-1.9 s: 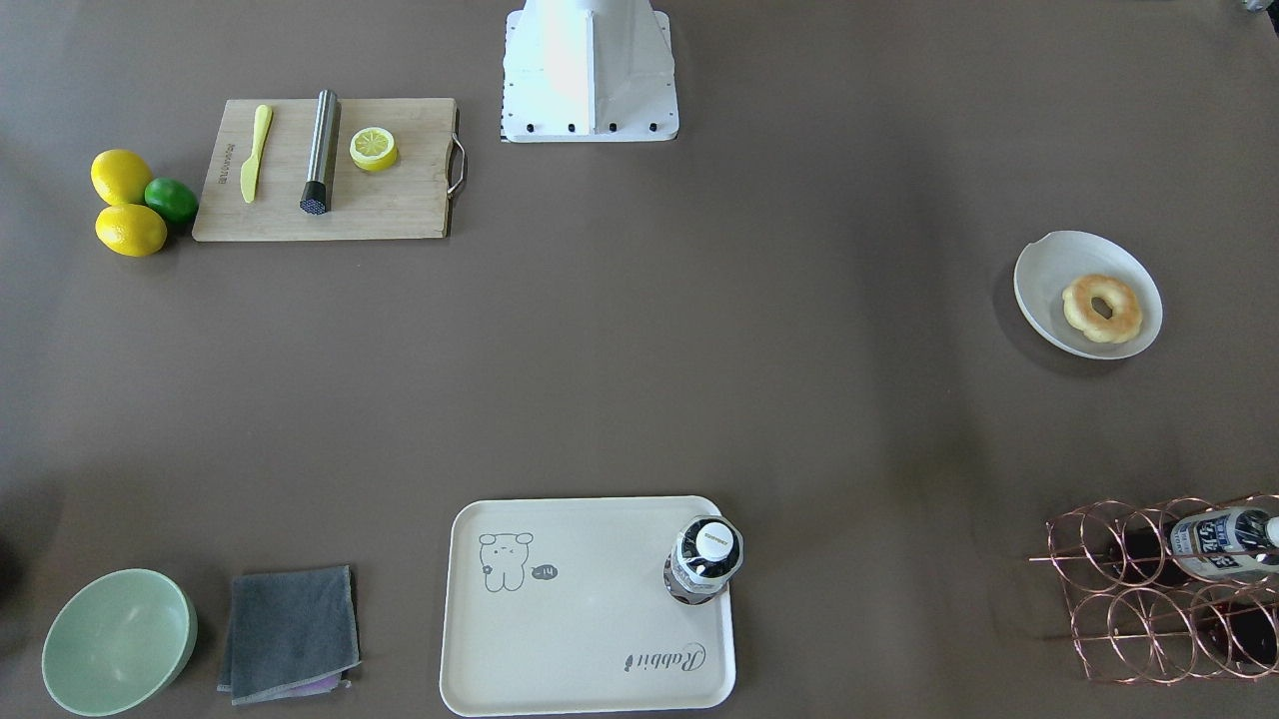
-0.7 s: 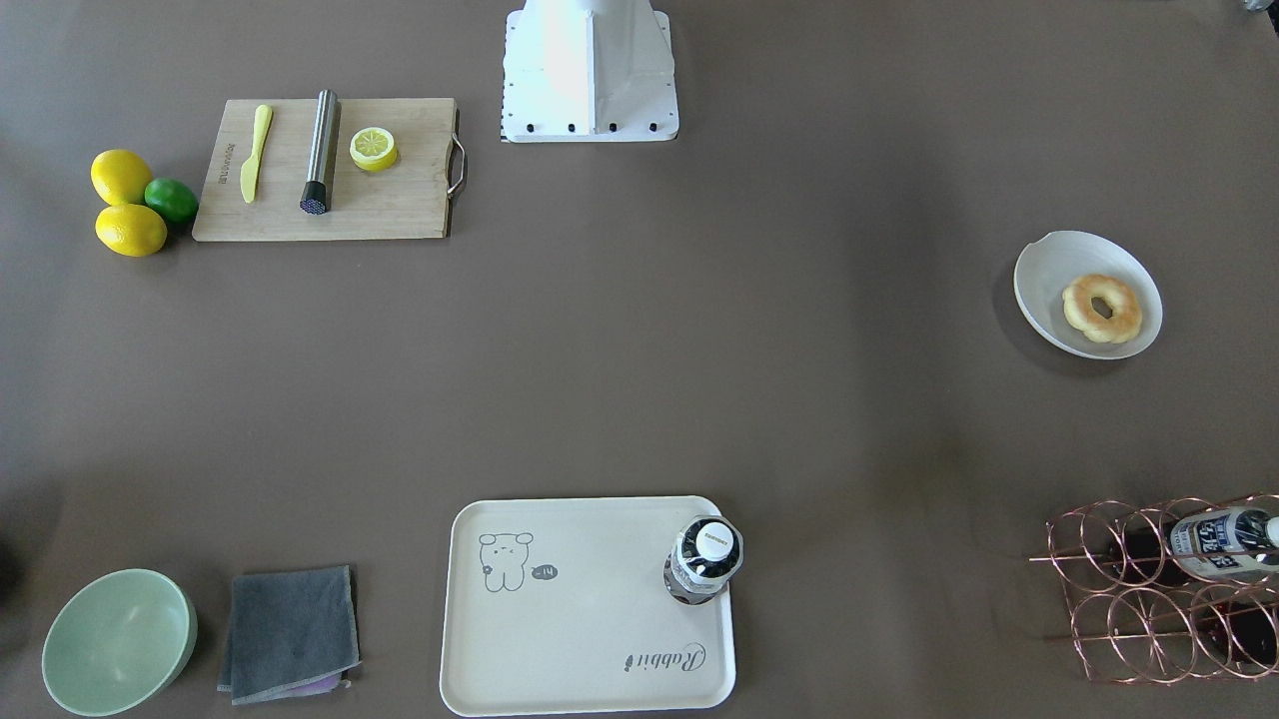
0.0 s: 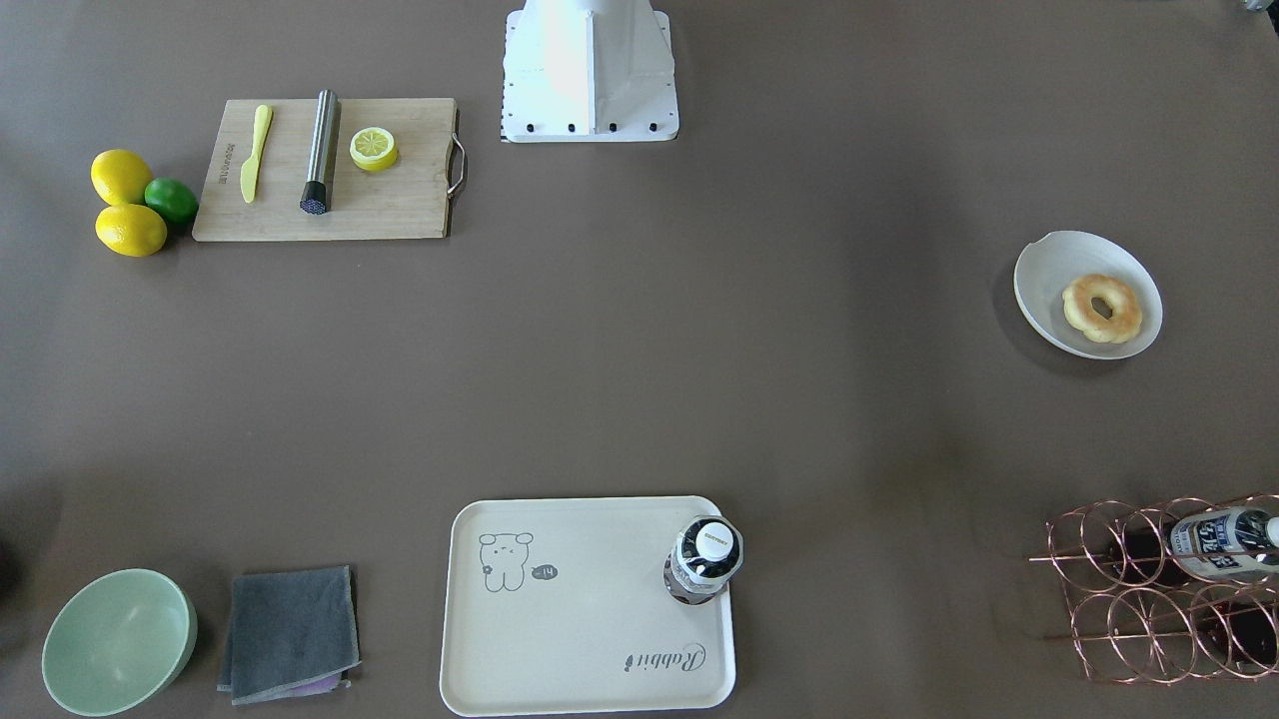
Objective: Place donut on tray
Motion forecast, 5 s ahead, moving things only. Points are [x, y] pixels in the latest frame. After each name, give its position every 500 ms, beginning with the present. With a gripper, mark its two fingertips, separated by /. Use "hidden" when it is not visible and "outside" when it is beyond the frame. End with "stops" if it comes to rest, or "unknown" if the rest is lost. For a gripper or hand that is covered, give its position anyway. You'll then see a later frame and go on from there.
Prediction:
white plate: [1087, 296] [1087, 296] [1087, 296] [1087, 296] [1087, 296] [1087, 296] [1086, 294] [1073, 281] [1008, 276] [943, 270] [854, 265]
golden ring donut: [1101, 308] [1101, 308] [1101, 308] [1101, 308] [1101, 308] [1101, 308] [1098, 305] [1077, 291] [1014, 287] [950, 283] [863, 279]
robot's left gripper: outside outside outside [1244, 296]/[1184, 279] [1195, 294]/[1146, 279] [1178, 295]/[1140, 283] [1163, 295]/[1147, 290] [1148, 294]/[1146, 294] [1117, 296]/[1115, 296] [1068, 280]/[1067, 279] [944, 270]/[942, 269]
robot's right gripper: outside outside outside outside outside outside outside outside outside outside [58, 305]/outside

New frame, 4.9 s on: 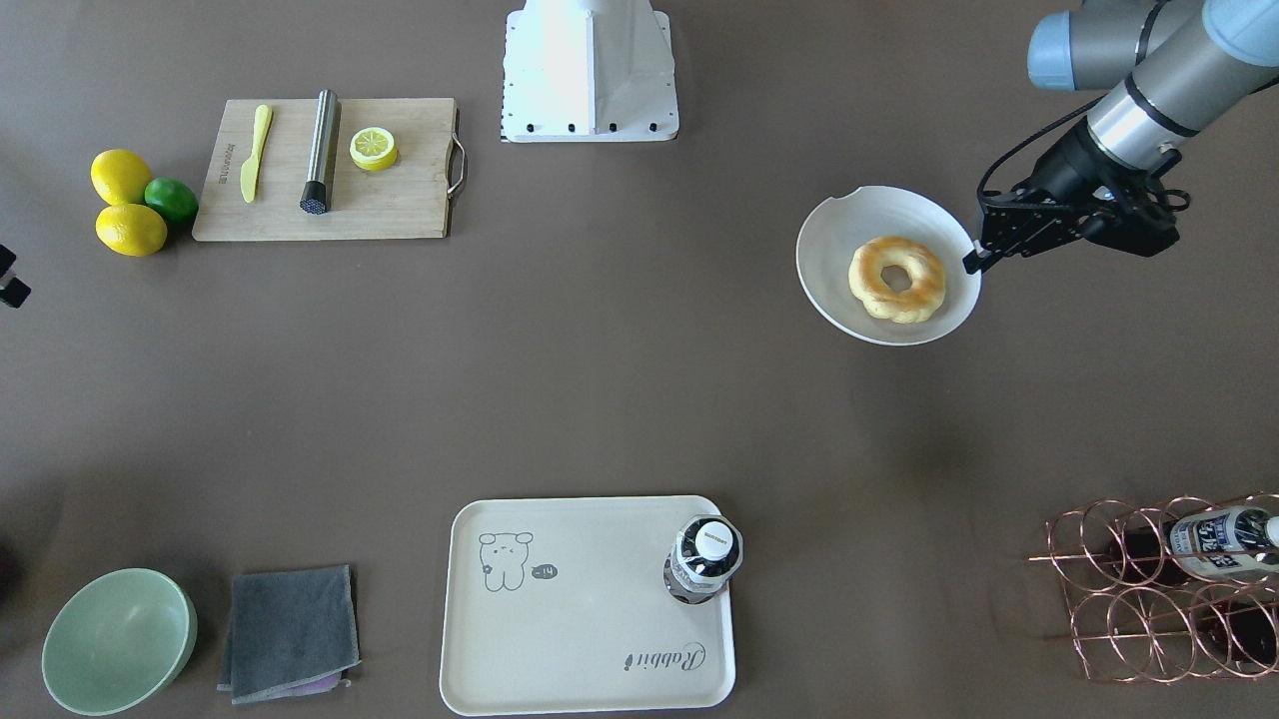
white plate: [889, 266] [682, 260] [567, 256] [521, 253] [518, 250] [516, 250] [516, 260] [517, 271] [508, 346] [520, 479] [553, 579]
golden ring donut: [897, 280] [698, 274] [587, 269] [542, 265] [539, 263] [536, 265] [539, 282] [542, 298] [528, 380] [532, 516] [563, 619]
robot's left gripper: [976, 269]/[974, 269] [764, 262]/[762, 262] [633, 246]/[630, 246] [611, 242]/[609, 242] [608, 240]/[606, 240] [608, 240]/[606, 240] [619, 239]/[599, 237] [677, 236]/[604, 223] [787, 244]/[715, 227] [855, 262]/[782, 242] [869, 261]/[795, 240]
robot's right gripper: [14, 298]/outside [274, 308]/[201, 297] [424, 261]/[351, 261] [452, 260]/[384, 259] [459, 262]/[405, 260] [443, 262]/[431, 262] [442, 257]/[438, 257] [440, 258]/[438, 258] [422, 309]/[419, 308] [439, 436]/[437, 435] [485, 538]/[483, 536]

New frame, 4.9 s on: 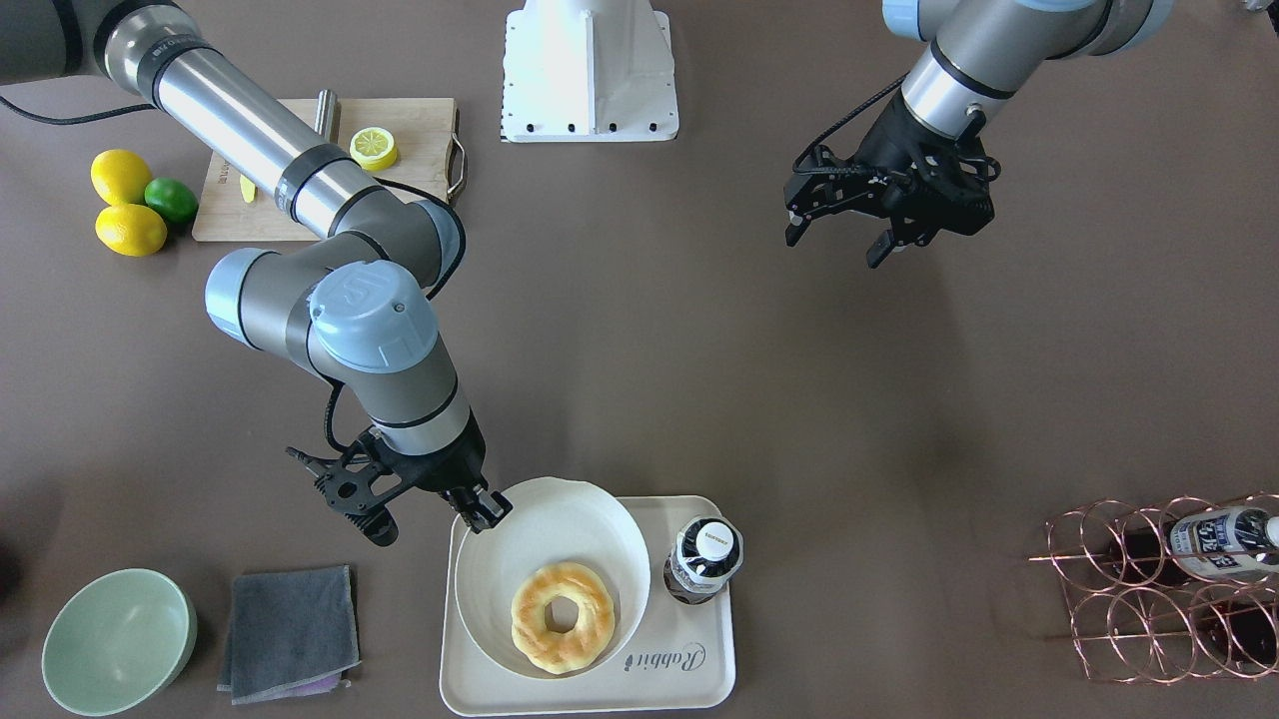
white plate: [552, 577] [561, 591] [570, 604] stops
golden ring donut: [562, 617] [572, 627] [582, 637] stops
robot's left gripper: [868, 261]/[794, 240] [869, 262]/[795, 241] [918, 275]/[843, 254] [1173, 299]/[1090, 274] outside outside outside outside outside stops
robot's right gripper: [479, 526]/[477, 524] [509, 562]/[499, 553] [471, 561]/[415, 533] [259, 504]/[183, 490] outside outside outside stops

